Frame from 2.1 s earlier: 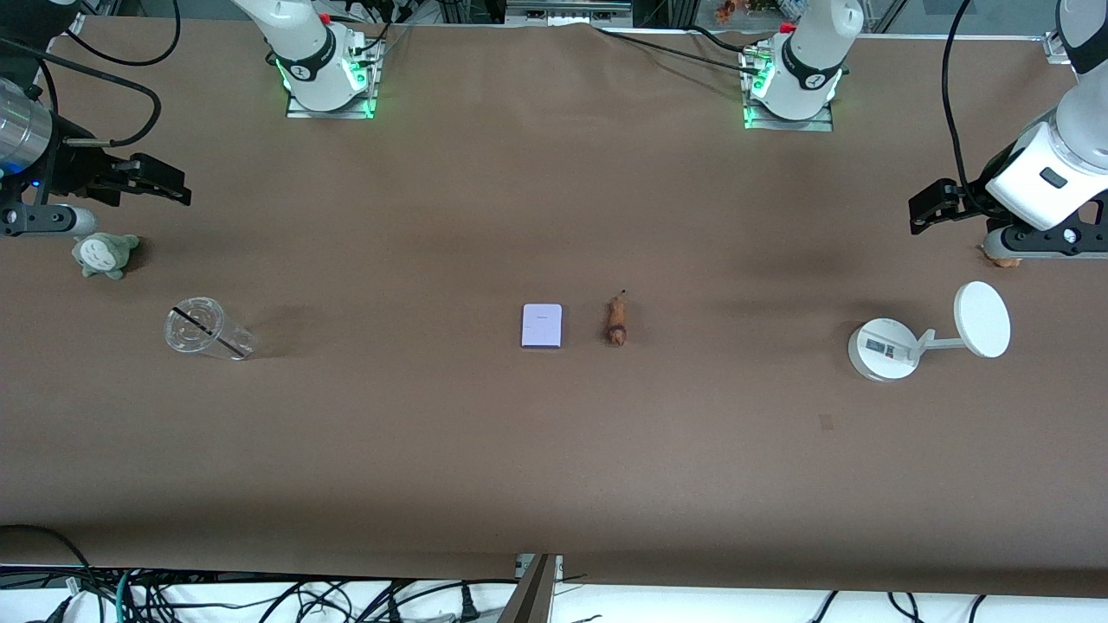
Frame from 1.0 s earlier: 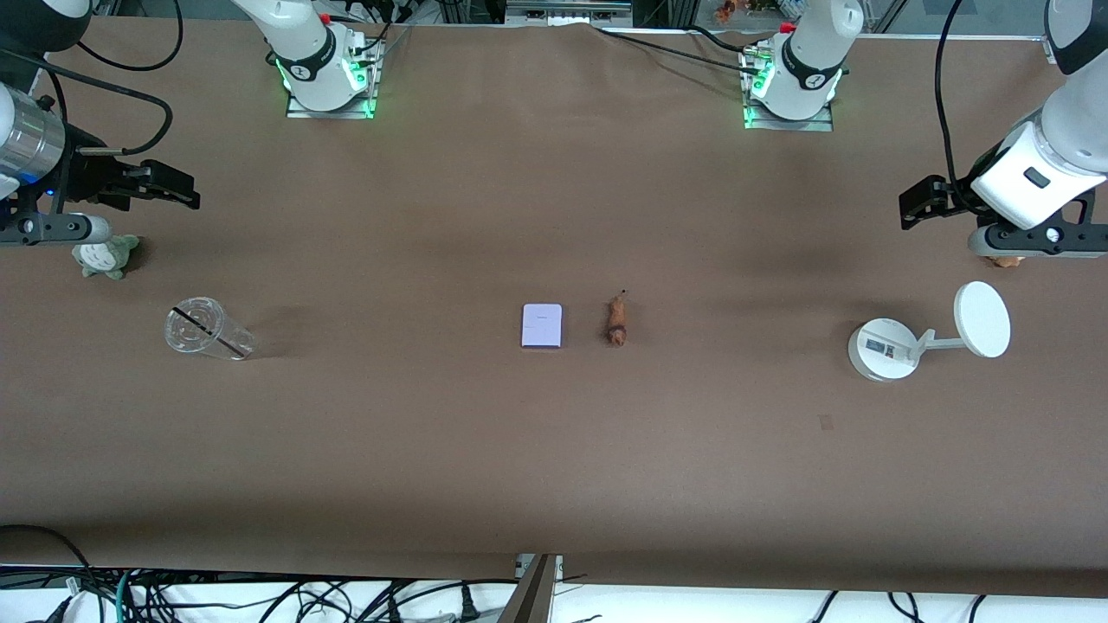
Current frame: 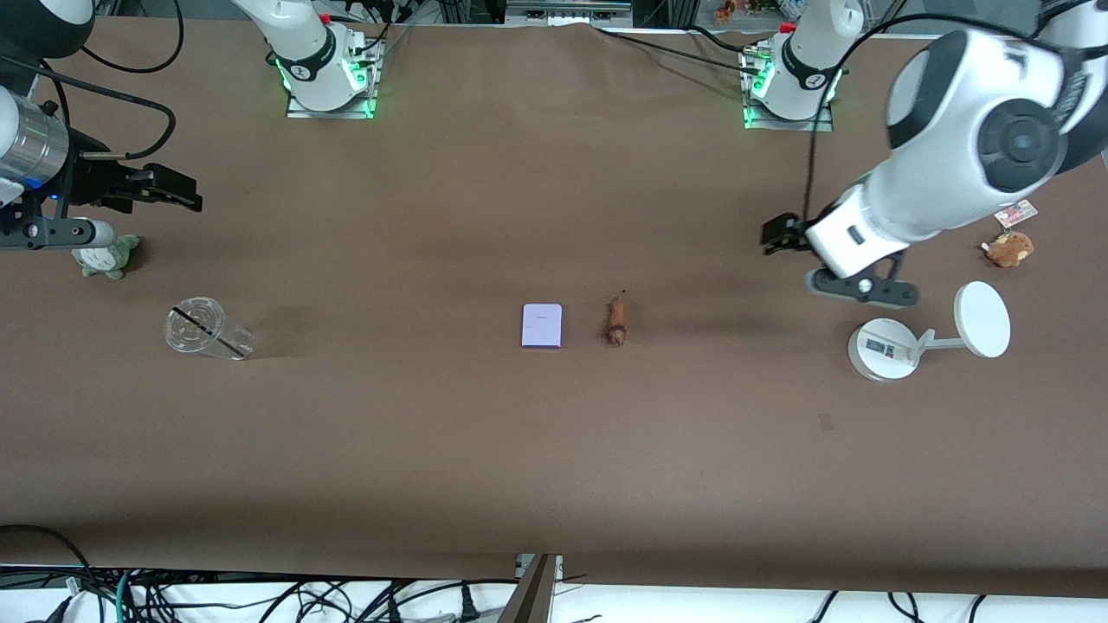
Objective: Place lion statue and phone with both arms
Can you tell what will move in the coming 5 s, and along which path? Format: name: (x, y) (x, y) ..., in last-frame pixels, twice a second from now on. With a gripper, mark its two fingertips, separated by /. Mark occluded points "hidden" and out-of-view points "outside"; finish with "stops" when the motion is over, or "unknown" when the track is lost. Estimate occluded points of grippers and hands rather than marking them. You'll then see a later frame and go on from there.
brown lion statue: (616, 322) (616, 322) (616, 322) (614, 322) (609, 322) (643, 319) (698, 313) hidden hidden (827, 339) (817, 339)
robot's left gripper: (768, 248)/(826, 259) (638, 280)/(691, 291) (597, 307)/(646, 315) (585, 318)/(630, 326) (594, 322)/(618, 327) (619, 328)/(637, 332) (715, 294)/(736, 297) (841, 289)/(864, 291) (847, 338)/(866, 341) (819, 340)/(837, 344) (807, 344)/(824, 347)
robot's right gripper: (134, 207)/(197, 205) (134, 207)/(198, 205) (134, 207)/(198, 205) (134, 207)/(198, 205) (134, 207)/(198, 205) (134, 207)/(198, 205) (158, 209)/(222, 205) (243, 231)/(305, 227) (355, 267)/(412, 266) (426, 286)/(477, 290) (469, 302)/(516, 306)

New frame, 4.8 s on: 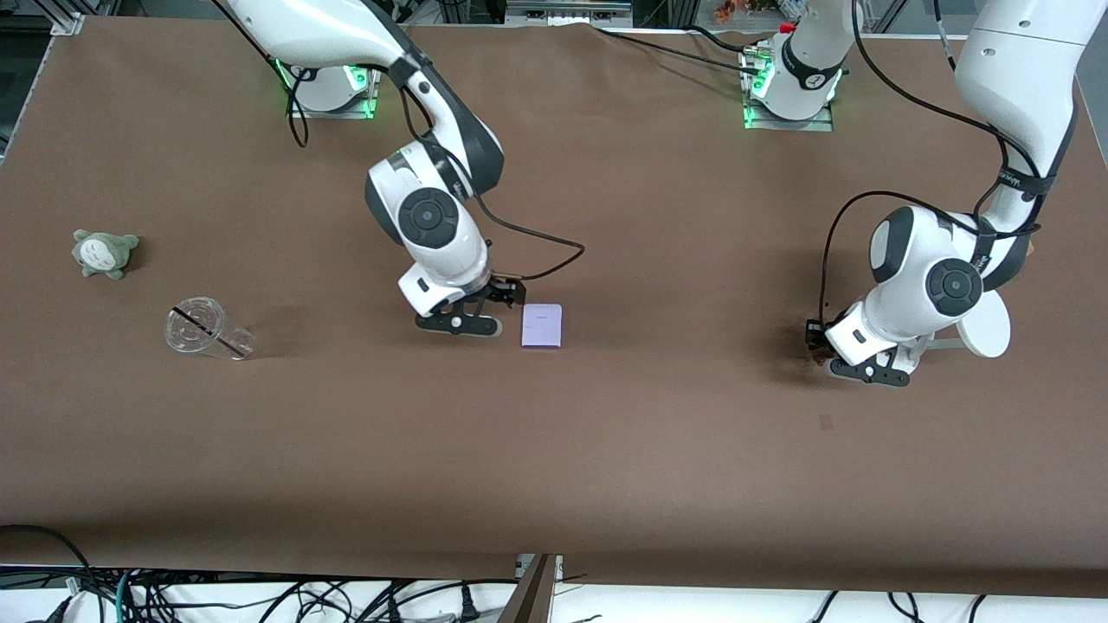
lavender folded phone: (542, 325) (542, 325) (542, 325) (542, 325) (542, 325) (541, 326) (521, 321) (434, 309) (353, 310) (289, 318) (277, 331)
robot's left gripper: (811, 344)/(829, 347) (800, 343)/(825, 348) (799, 335)/(846, 345) (856, 312)/(914, 322) (920, 286)/(990, 293) (933, 274)/(1005, 280) (935, 258)/(1009, 263) (910, 228)/(982, 233) (913, 233)/(984, 236) (911, 232)/(981, 233) (906, 231)/(974, 232)
robot's right gripper: (460, 298)/(508, 303) (491, 309)/(537, 312) (510, 322)/(554, 324) (518, 325)/(563, 323) (517, 328)/(561, 325) (521, 330)/(559, 328) (503, 328)/(543, 326) (410, 304)/(458, 302) (276, 295)/(327, 288) (245, 320)/(291, 311) (259, 335)/(299, 327)

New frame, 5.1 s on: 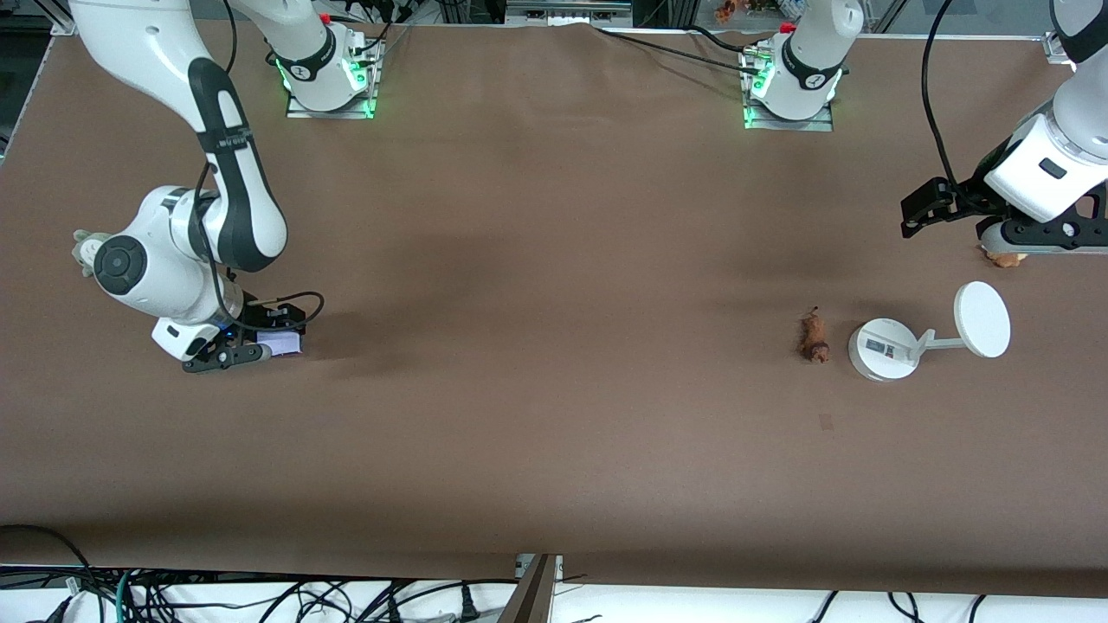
lavender folded phone: (279, 334) (286, 341) (295, 344) stops
robot's right gripper: (260, 337)/(299, 329) (266, 344)/(304, 338) (274, 347)/(312, 341) (276, 348)/(314, 341) (274, 351)/(315, 345) (282, 333)/(326, 326) (182, 269)/(239, 260) (149, 239)/(210, 231) (156, 241)/(220, 233) (149, 238)/(214, 230) (111, 216)/(177, 209)

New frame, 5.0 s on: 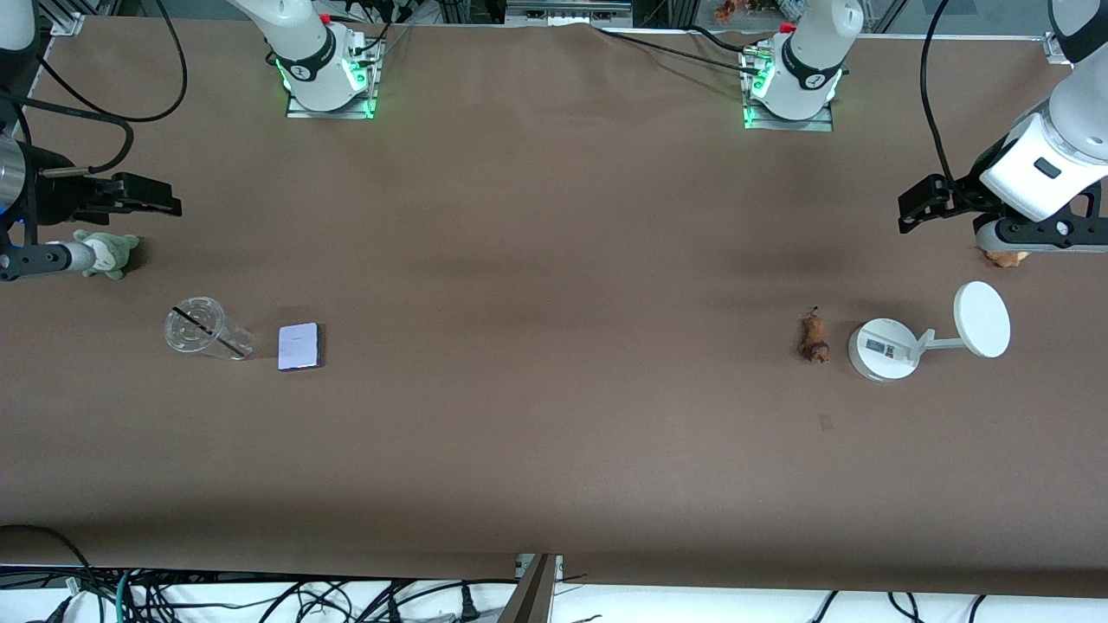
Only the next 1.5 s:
robot's right gripper: (111, 218)/(177, 210) (88, 189)/(152, 184) (103, 187)/(165, 182) (101, 190)/(165, 185)

